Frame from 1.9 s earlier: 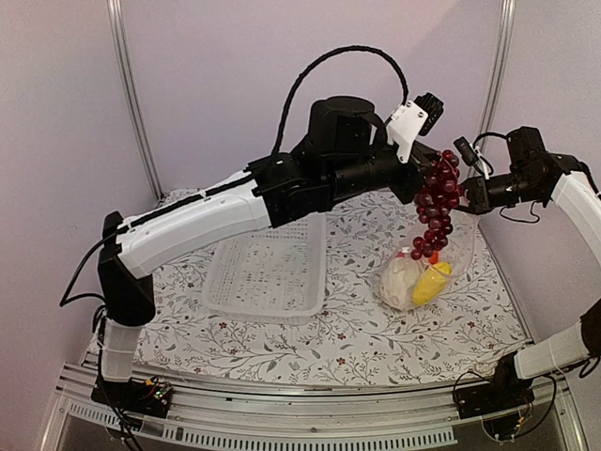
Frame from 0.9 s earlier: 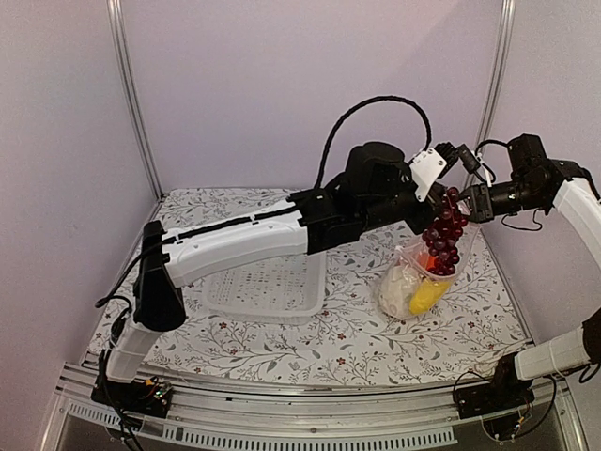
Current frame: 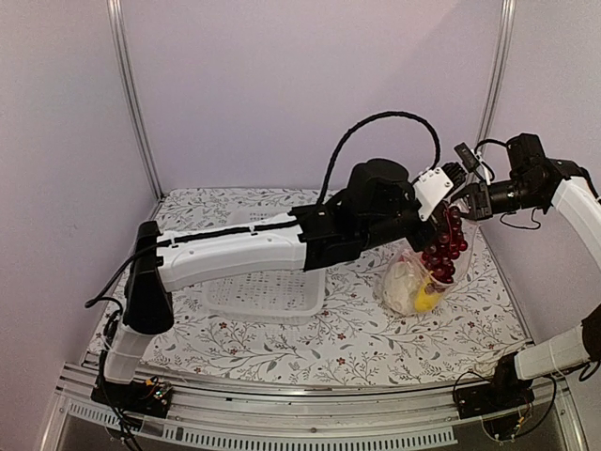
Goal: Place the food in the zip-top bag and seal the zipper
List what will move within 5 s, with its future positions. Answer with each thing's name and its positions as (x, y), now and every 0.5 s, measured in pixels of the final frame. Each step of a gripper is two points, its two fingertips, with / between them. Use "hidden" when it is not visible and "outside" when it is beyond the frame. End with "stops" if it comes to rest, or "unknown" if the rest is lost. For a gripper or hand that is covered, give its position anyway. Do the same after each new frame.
bunch of dark red grapes: (445, 244) (454, 253) (461, 256) (459, 257) (455, 275) (448, 277) (448, 288) (454, 286) (451, 269) (453, 265) (451, 271)
clear zip-top bag: (428, 262) (428, 256) (433, 252) (431, 242) (427, 252) (430, 247) (430, 258) (432, 257) (426, 263) (427, 269) (430, 271)
yellow toy fruit: (429, 292) (430, 286) (431, 287) (432, 270) (437, 266) (442, 256) (440, 268) (444, 266) (427, 288) (420, 302) (423, 303)
white toy cauliflower: (403, 287) (402, 280) (405, 285) (410, 270) (407, 283) (409, 269) (411, 284) (407, 275) (399, 289) (397, 298) (400, 299)
orange toy fruit: hidden hidden hidden (424, 216) (407, 240) (406, 232) (401, 249) (406, 240) hidden hidden hidden
pinkish-red toy fruit: (405, 262) hidden hidden hidden (379, 270) (391, 252) (387, 267) (393, 259) hidden hidden hidden
robot's left gripper: (446, 208)/(446, 208) (454, 223)/(454, 223) (463, 218)/(463, 218) (439, 218)/(449, 239) (401, 191)/(426, 218) (389, 293)/(405, 319) (421, 299)/(438, 320) (438, 311)/(438, 311) (441, 283)/(441, 283) (453, 252)/(453, 252) (441, 249)/(454, 257)
robot's right gripper: (441, 209)/(441, 209) (443, 198)/(443, 198) (442, 197)/(442, 197) (443, 196)/(443, 196) (443, 198)/(443, 198) (442, 198)/(442, 198) (442, 207)/(442, 207) (442, 211)/(442, 211) (440, 217)/(440, 217) (439, 222)/(439, 222) (439, 224)/(439, 224)

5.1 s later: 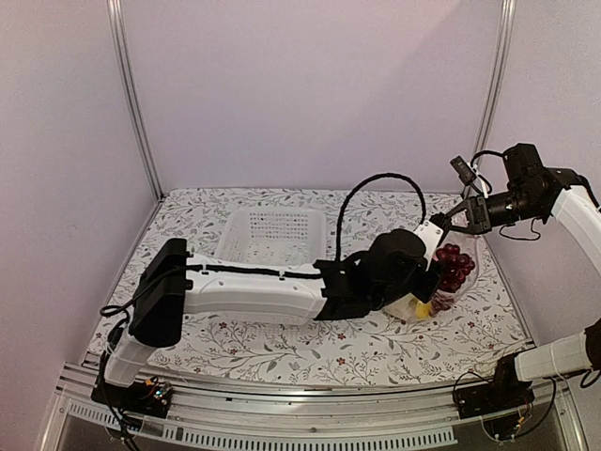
bunch of dark red grapes: (450, 272) (447, 274) (449, 275) (450, 276) (452, 276) (449, 273) (438, 257) (416, 252) (403, 259) (397, 258) (394, 258)
clear zip-top bag: (430, 272) (428, 272) (429, 270) (429, 269) (429, 269) (427, 267) (425, 262) (416, 258) (406, 268) (397, 262) (392, 264)
yellow toy fruit: (424, 303) (421, 303) hidden hidden hidden hidden hidden (405, 290) (391, 301) (389, 292) (386, 291)
white toy cauliflower: (401, 299) (399, 299) hidden hidden hidden (400, 285) hidden hidden hidden hidden (367, 291)
orange toy fruit: hidden (420, 260) (412, 256) (410, 257) (408, 257) (407, 254) hidden (431, 287) (424, 289) (418, 294) (415, 297)
robot's left gripper: (432, 254)/(448, 265) (432, 251)/(446, 273) (433, 291)/(435, 315) (433, 292)/(434, 312) (444, 291)/(444, 305) (437, 300)/(437, 301) (430, 269)/(430, 269) (388, 263)/(388, 263) (372, 266)/(372, 266) (378, 249)/(378, 249) (381, 243)/(381, 243)
robot's right gripper: (439, 224)/(439, 224) (439, 224)/(439, 224) (439, 225)/(439, 225) (438, 227)/(438, 227) (438, 227)/(438, 227) (438, 227)/(438, 227) (446, 201)/(446, 201) (444, 208)/(446, 208) (451, 218)/(453, 211) (442, 247)/(440, 232) (423, 255)/(422, 237)

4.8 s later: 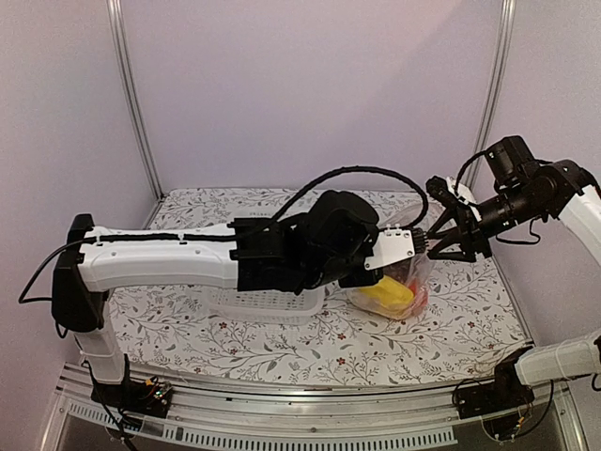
bunch of dark red grapes: (394, 258) (394, 258) (394, 257) (392, 258) (392, 263) (393, 265) (393, 265) (393, 266) (393, 267) (391, 262) (386, 268)
robot's left gripper: (380, 245)/(380, 245) (380, 243)/(380, 243) (381, 242)/(381, 242) (375, 226)/(380, 242) (306, 221)/(329, 253) (326, 220)/(340, 244) (348, 221)/(353, 236) (361, 230)/(362, 237) (363, 233)/(364, 242) (361, 236)/(361, 236) (361, 245)/(361, 245)
robot's right gripper: (429, 256)/(428, 237) (417, 252)/(415, 238) (415, 247)/(412, 221) (404, 249)/(404, 248) (414, 257)/(414, 256) (415, 259)/(415, 259) (414, 259)/(414, 259) (413, 259)/(413, 258) (411, 257)/(411, 257) (412, 250)/(412, 249) (411, 216)/(411, 201)

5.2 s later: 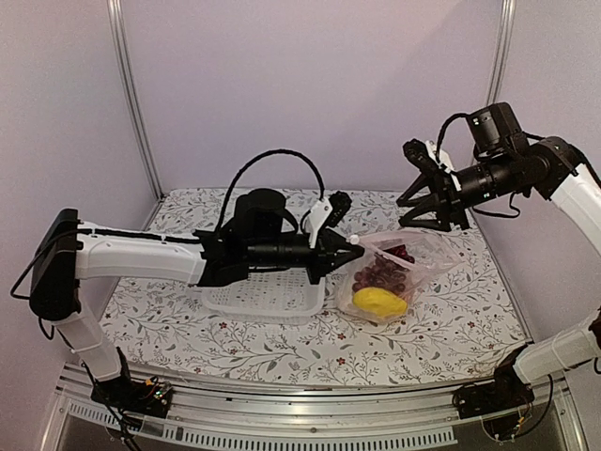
bunch of dark red grapes: (383, 272) (379, 273) (374, 275) (372, 275) (367, 275) (362, 272) (360, 276) (360, 275) (375, 217) (388, 248) (391, 258)
clear zip-top bag: (390, 273) (384, 278) (379, 278) (377, 279) (372, 281) (362, 281) (361, 282) (363, 280) (377, 219) (386, 253) (388, 265)
yellow toy fruit: (379, 302) (380, 304) (379, 306) (375, 307) (365, 308) (364, 304) (362, 306) (361, 306) (367, 242) (374, 275) (376, 288)
white toy cauliflower: (358, 299) (351, 305) (344, 311) (343, 311) (340, 312) (339, 312) (338, 313) (337, 312) (348, 242) (362, 246) (365, 251)
orange toy fruit: hidden hidden hidden hidden (381, 303) (381, 305) (380, 307) (380, 307) (385, 253) (402, 240) (406, 241)
robot's left gripper: (362, 252)/(362, 252) (366, 254)/(366, 254) (363, 254)/(363, 254) (360, 253)/(360, 253) (343, 249)/(343, 249) (326, 249)/(326, 249) (322, 250)/(322, 250) (321, 250)/(321, 250) (355, 171)/(355, 171) (335, 247)/(340, 262) (262, 172)/(294, 199)
robot's right gripper: (401, 222)/(399, 204) (366, 242)/(362, 224) (354, 243)/(351, 231) (350, 243)/(350, 240) (357, 238)/(357, 235) (397, 239)/(397, 237) (423, 246)/(423, 244) (429, 248)/(429, 246) (438, 191)/(438, 189) (443, 264)/(444, 254) (465, 214)/(478, 191)

